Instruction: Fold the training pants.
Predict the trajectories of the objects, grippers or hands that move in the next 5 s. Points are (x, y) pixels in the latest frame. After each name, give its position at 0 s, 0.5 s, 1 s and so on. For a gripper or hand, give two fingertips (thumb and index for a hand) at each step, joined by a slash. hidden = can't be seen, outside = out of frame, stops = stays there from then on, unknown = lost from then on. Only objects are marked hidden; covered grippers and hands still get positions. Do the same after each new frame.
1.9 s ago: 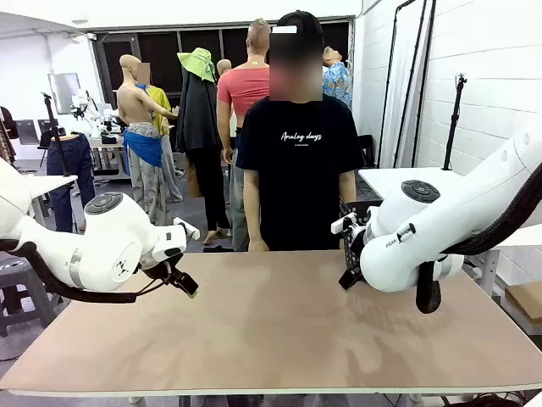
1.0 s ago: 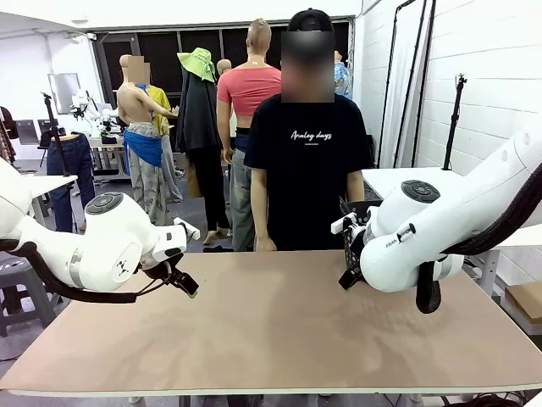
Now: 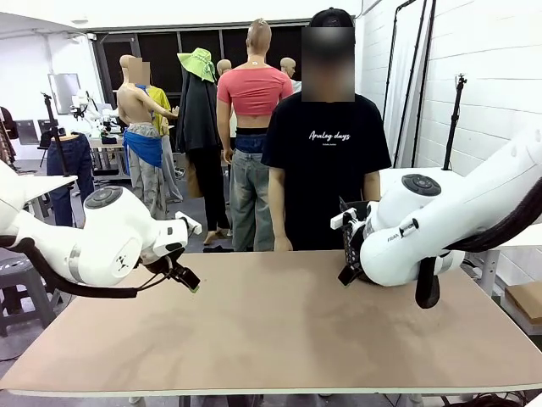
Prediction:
gray training pants: hidden hidden (382, 245) (382, 245) (382, 245) (382, 245) (382, 245) (383, 241) (377, 193) (328, 109) (268, 176)
hand on the left: (292, 255)/(286, 266) (291, 255)/(285, 266) (290, 255)/(284, 266) (304, 234)/(299, 244) (329, 199)/(324, 207) (357, 182)/(357, 188) (391, 228)/(406, 228) (387, 225)/(394, 228) (356, 161)/(358, 162) (296, 53)/(293, 43) (272, 118)/(272, 111)
robot's left gripper: (196, 291)/(173, 278) (192, 269)/(168, 256) (189, 243)/(162, 231) (184, 235)/(157, 223) (178, 235)/(150, 221) stops
robot's right gripper: (367, 271)/(344, 286) (365, 255)/(341, 271) (368, 229)/(343, 246) (368, 212)/(342, 228) (372, 209)/(346, 225) stops

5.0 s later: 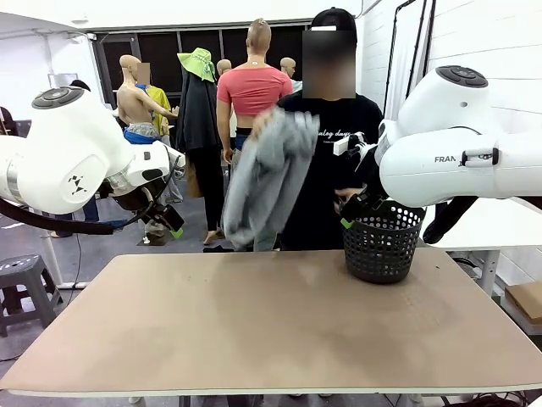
gray training pants: (268, 176) (291, 206) (298, 215) (295, 211) (293, 207) (292, 206) (295, 213) (296, 213) (293, 218) (291, 223) (285, 216)
hand on the left: (272, 118)/(272, 111) (288, 155)/(289, 163) (294, 170)/(297, 179) (291, 165)/(294, 172) (281, 156)/(283, 162) (270, 150)/(272, 156) (265, 153)/(268, 159) (290, 147)/(294, 150) (281, 154)/(284, 160) (271, 162)/(273, 170) (256, 147)/(257, 158)
hand on the right: (336, 192)/(335, 204) (316, 174)/(313, 181) (313, 159)/(304, 171) (315, 148)/(303, 165) (308, 141)/(300, 152) (302, 140)/(298, 148) (305, 160)/(300, 168) (310, 167)/(300, 171) (314, 181)/(305, 187) (318, 195)/(310, 203) (320, 174)/(314, 183)

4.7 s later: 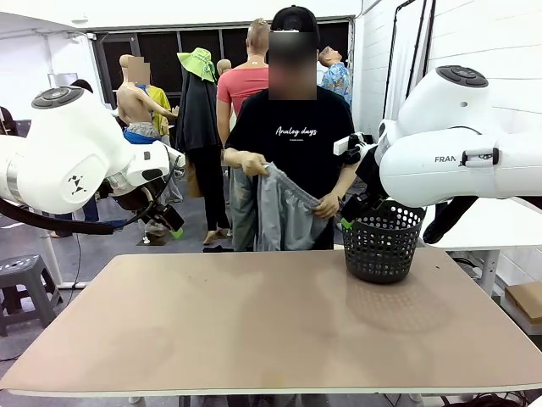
gray training pants: (290, 225) (281, 211) (273, 197) (269, 177) (274, 158) (283, 178) (288, 180) (292, 180) stops
hand on the left: (268, 165)/(269, 174) (247, 136)/(249, 147) (227, 108)/(229, 120) (211, 77)/(211, 90) (208, 54)/(207, 65) (238, 74)/(248, 73) (262, 81)/(271, 79) (270, 85)/(279, 85) (275, 90)/(284, 93) (258, 97)/(266, 109) (270, 92)/(282, 93)
hand on the right: (319, 201)/(313, 209) (321, 157)/(315, 166) (322, 112)/(317, 123) (324, 68)/(320, 78) (323, 40)/(318, 48) (312, 75)/(302, 88) (299, 85)/(290, 95) (299, 88)/(291, 96) (303, 88)/(295, 95) (307, 88)/(300, 95) (298, 88)/(289, 96)

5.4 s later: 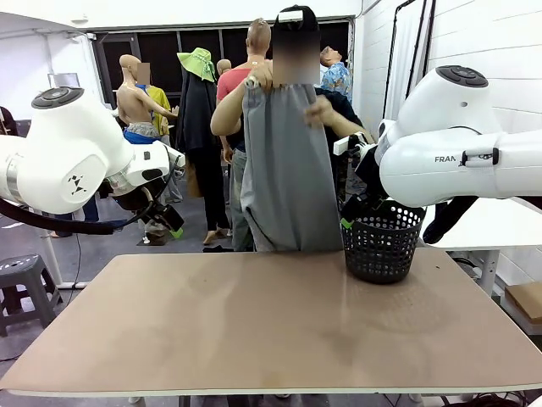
gray training pants: (288, 176) (273, 161) (270, 153) (270, 160) (273, 172) (274, 179) (271, 185) (267, 184) (265, 181) (267, 180) (270, 181)
hand on the left: (268, 81)/(270, 90) (271, 47)/(274, 59) (272, 34)/(275, 46) (268, 46)/(269, 58) (269, 70)/(269, 83) (265, 84)/(267, 98) (261, 96)/(264, 109) (260, 99)/(262, 114) (265, 96)/(265, 114) (271, 96)/(269, 115) (275, 100)/(273, 120)
hand on the right: (317, 99)/(305, 112) (311, 172)/(301, 182) (306, 213)/(297, 225) (312, 178)/(306, 183) (308, 102)/(302, 101) (293, 89)/(282, 93) (294, 100)/(284, 101) (312, 109)/(308, 106) outside outside outside

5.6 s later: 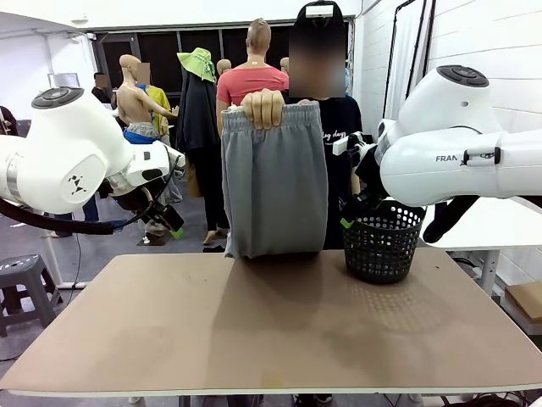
gray training pants: (274, 182) (274, 186) (276, 187) (276, 189) (278, 189) (279, 190) stops
hand on the left: (279, 105)/(277, 125) (279, 113)/(278, 132) (283, 118)/(283, 137) (284, 121)/(284, 141) (287, 121)/(287, 141) (288, 122)/(288, 142) (288, 124)/(288, 143) (289, 125)/(288, 145) stops
robot's left gripper: (178, 234)/(151, 220) (163, 241)/(150, 215) (154, 242)/(154, 213) (155, 239)/(159, 210) (180, 230)/(187, 200) (204, 224)/(211, 194) (208, 219)/(213, 190) (223, 215)/(226, 188) (234, 212)/(232, 183) (240, 212)/(238, 186) (243, 207)/(244, 182)
robot's right gripper: (371, 208)/(345, 224) (370, 201)/(360, 226) (371, 194)/(367, 221) (371, 194)/(367, 221) (353, 191)/(348, 215) (339, 188)/(336, 212) (341, 186)/(337, 209) (327, 179)/(321, 200) (326, 184)/(325, 204) (321, 179)/(318, 199) (314, 176)/(312, 198)

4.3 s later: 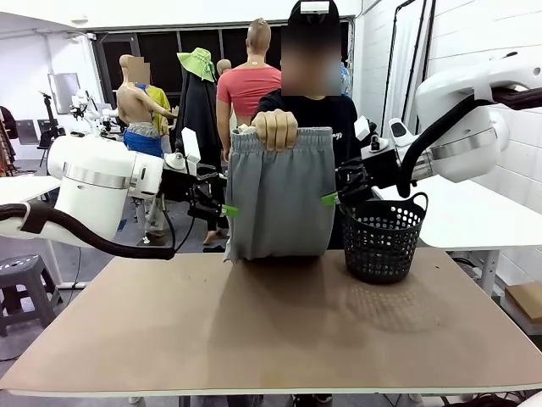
hand on the left: (291, 128)/(290, 148) (290, 128)/(290, 148) (290, 128)/(290, 148) (290, 127)/(290, 147) (291, 126)/(290, 146) (291, 125)/(290, 145) (293, 124)/(291, 144) (292, 124)/(291, 145) (298, 124)/(292, 136) (308, 122)/(295, 122) outside
robot's left gripper: (237, 211)/(235, 184) (241, 212)/(241, 186) (248, 199)/(247, 174) (253, 193)/(252, 169) (258, 185)/(255, 164) (264, 177)/(259, 158) (269, 172)/(265, 157) (270, 168)/(269, 162) (269, 167)/(269, 166) stops
robot's right gripper: (323, 182)/(322, 201) (317, 177)/(314, 198) (310, 173)/(310, 195) (305, 164)/(305, 185) (301, 161)/(302, 180) (299, 161)/(301, 179) (298, 162)/(301, 177) (296, 166)/(297, 172) stops

